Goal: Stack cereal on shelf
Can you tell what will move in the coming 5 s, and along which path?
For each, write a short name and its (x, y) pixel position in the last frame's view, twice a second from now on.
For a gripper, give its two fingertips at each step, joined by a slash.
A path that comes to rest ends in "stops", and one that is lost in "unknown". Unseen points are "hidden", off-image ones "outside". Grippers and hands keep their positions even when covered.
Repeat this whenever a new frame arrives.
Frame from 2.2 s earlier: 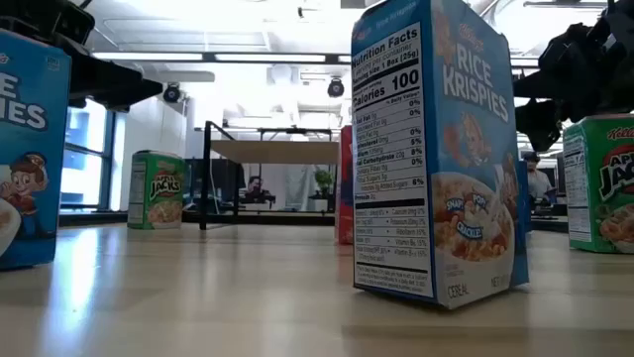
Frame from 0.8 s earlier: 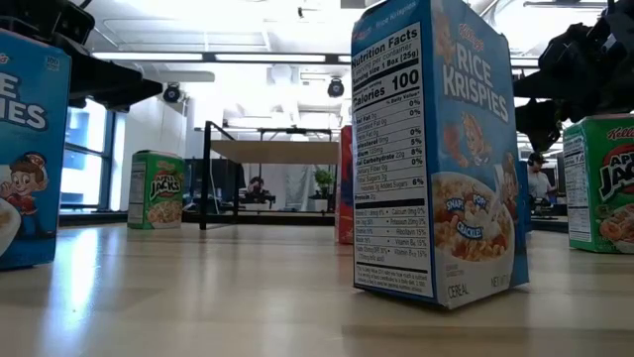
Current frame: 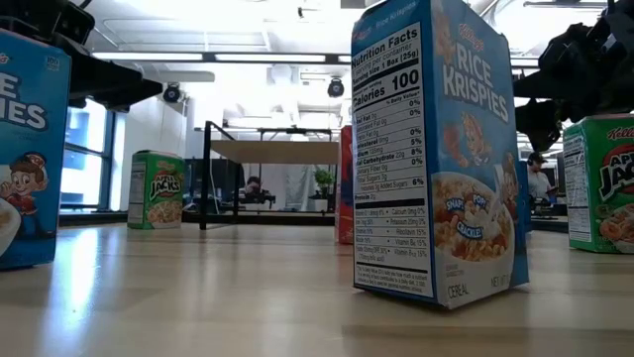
robot's left gripper: (162, 88)/(141, 79) (162, 89)/(141, 78) (164, 89)/(148, 67) (171, 64)/(162, 44) (164, 38)/(163, 15) (144, 51)/(151, 34) (135, 79)/(149, 69) (130, 114)/(150, 106) (133, 125)/(150, 118) (142, 145)/(162, 140) (145, 158)/(164, 155)

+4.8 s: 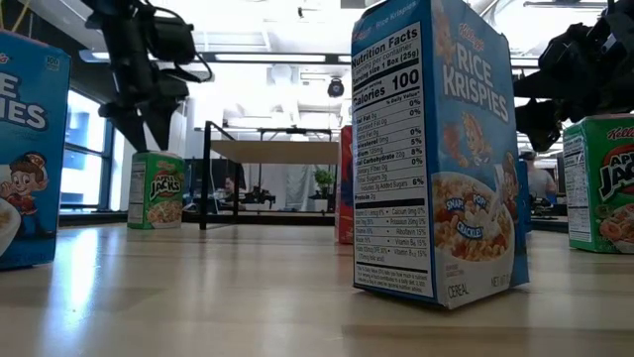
green Apple Jacks cereal box: (156, 189) (156, 189) (155, 189) (155, 160) (174, 96) (215, 48) (250, 62) (251, 81) (252, 101) (253, 113) (253, 115)
robot's left gripper: (145, 154)/(164, 150) (144, 165)/(162, 163) (148, 167)/(158, 166) (142, 149)/(149, 146) (157, 73)/(161, 69) (201, 33)/(204, 31) (243, 53)/(245, 53) (252, 84)/(252, 84) (251, 92)/(250, 91) (247, 99)/(245, 98) (248, 102)/(246, 101)

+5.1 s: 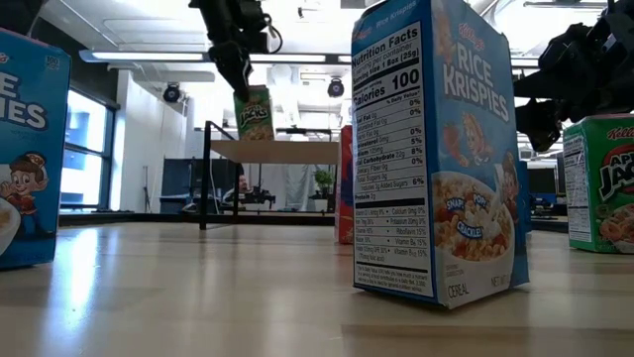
robot's left gripper: (248, 102)/(246, 101) (249, 102)/(247, 100) (251, 107)/(249, 105) (251, 108)/(248, 106) (255, 107)/(252, 106) (254, 107)/(252, 105) (253, 101)/(250, 99) (244, 72)/(243, 70) (257, 26)/(255, 13) outside outside

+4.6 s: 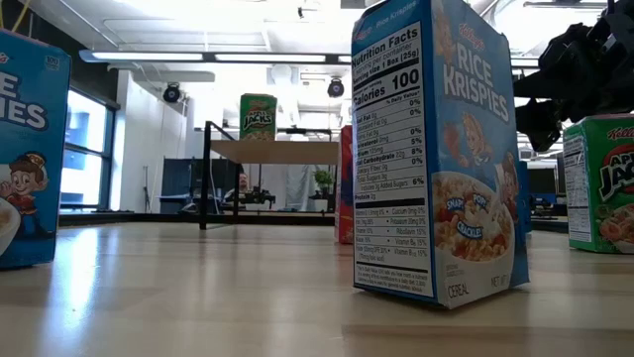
robot's right gripper: (501, 93)/(488, 118) (501, 93)/(487, 118) (501, 93)/(487, 118) (503, 91)/(489, 117) (513, 53)/(490, 93) outside outside outside/(428, 6) (398, 36)/(393, 69) (378, 112)/(380, 123) (386, 129)/(386, 139)

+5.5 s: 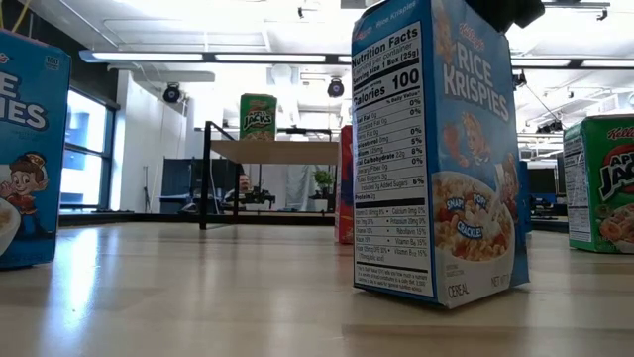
red cereal box: (372, 185) (372, 183) (350, 121) (343, 75) (350, 65) (361, 72) hidden hidden hidden hidden hidden
robot's left gripper: outside outside outside outside (213, 13)/(226, 2) (215, 45)/(227, 40) (215, 53)/(225, 49) (222, 48)/(230, 42) stops
robot's right gripper: (388, 144)/(387, 150) (388, 145)/(387, 149) (364, 88)/(365, 98) (354, 33)/(356, 40) (362, 43)/(365, 44) (380, 61)/(382, 59) (405, 80)/(405, 81) (409, 91)/(409, 93) (405, 102)/(405, 104) stops

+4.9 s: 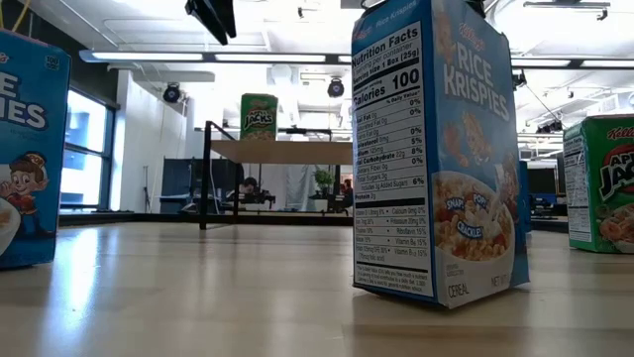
robot's right gripper: (408, 104)/(408, 106) (408, 105)/(408, 107) (408, 99)/(408, 101) (414, 103)/(415, 103) (432, 90)/(434, 93) (465, 89)/(467, 93) (490, 121)/(491, 124) (502, 145)/(505, 144) (503, 159)/(507, 156) (505, 174)/(508, 170) (505, 173)/(508, 171)

